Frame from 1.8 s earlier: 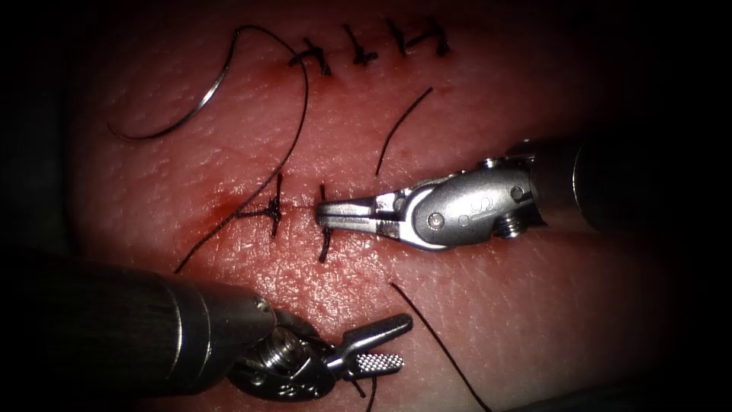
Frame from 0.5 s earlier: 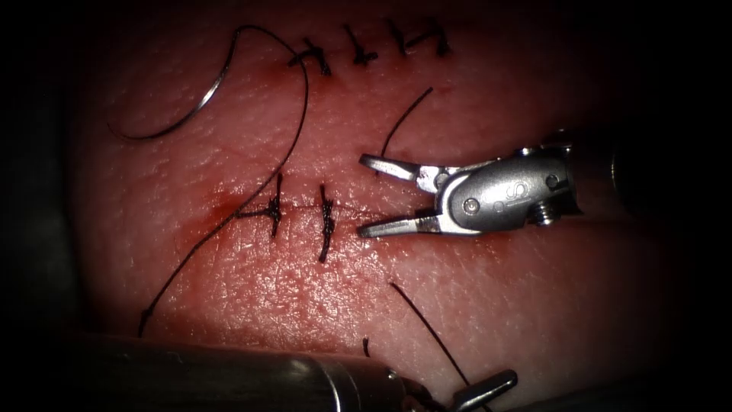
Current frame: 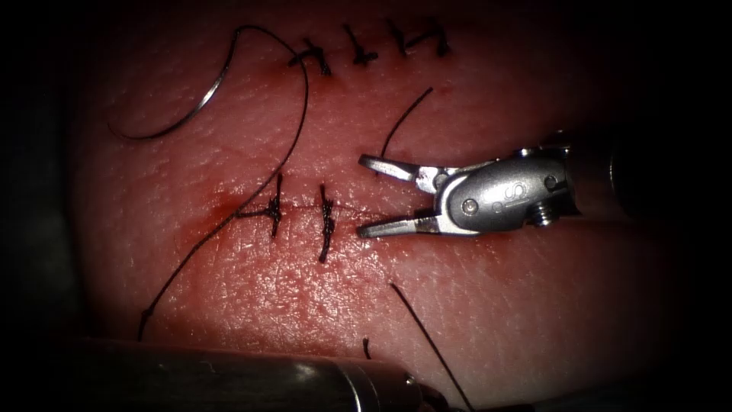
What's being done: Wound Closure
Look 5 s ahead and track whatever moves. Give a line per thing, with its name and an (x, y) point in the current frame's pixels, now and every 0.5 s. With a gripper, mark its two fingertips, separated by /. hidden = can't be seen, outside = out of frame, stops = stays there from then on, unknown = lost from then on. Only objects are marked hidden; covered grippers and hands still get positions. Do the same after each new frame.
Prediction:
black suture thread: (416, 316) (408, 315) (390, 309) (389, 300) (392, 297) (395, 295) (403, 286) (409, 278) (408, 273) (405, 272) (389, 279)
left gripper: (533, 410)/(526, 410) (492, 377)/(487, 385) (455, 341)/(452, 354) (453, 308)/(450, 322) (457, 303)/(454, 317) (461, 299)/(458, 313) (470, 292)/(451, 369) (496, 325)/(472, 406) (530, 349)/(509, 410) (570, 353)/(554, 410) (568, 362)/(557, 407)
right gripper: (360, 159)/(358, 232) (381, 168)/(384, 240) (393, 187)/(399, 260) (376, 201)/(388, 275) (373, 230)/(381, 270) (371, 252)/(375, 265) (375, 222)/(378, 233) (381, 208)/(383, 219) (377, 200)/(378, 212) stops

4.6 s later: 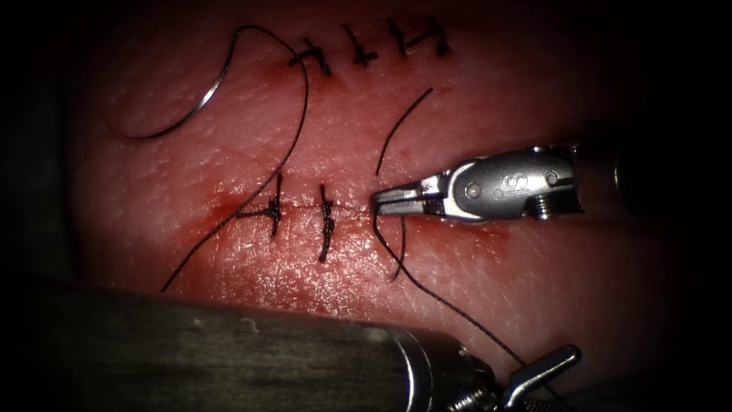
black suture thread: (405, 272) (385, 281) (364, 290) (336, 284) (296, 256) (262, 245) (256, 246) (258, 232) (258, 222) (263, 207) (285, 195)
left gripper: (578, 353)/(563, 410) (566, 365)/(556, 406) (555, 377)/(550, 400) (493, 375)/(492, 387) (356, 352)/(357, 365) (249, 326)/(254, 340) (235, 317)/(240, 331) (248, 323)/(253, 338) (260, 327)/(264, 342) (270, 309)/(273, 324) (281, 275)/(282, 292)
right gripper: (372, 198)/(373, 209) (372, 199)/(373, 211) (373, 201)/(374, 212) (377, 207)/(377, 218) (386, 220)/(386, 231) (391, 237)/(391, 249) (391, 244)/(391, 257) (398, 195)/(401, 246) (403, 136)/(404, 201) (372, 150)/(372, 163) (323, 177)/(325, 189)

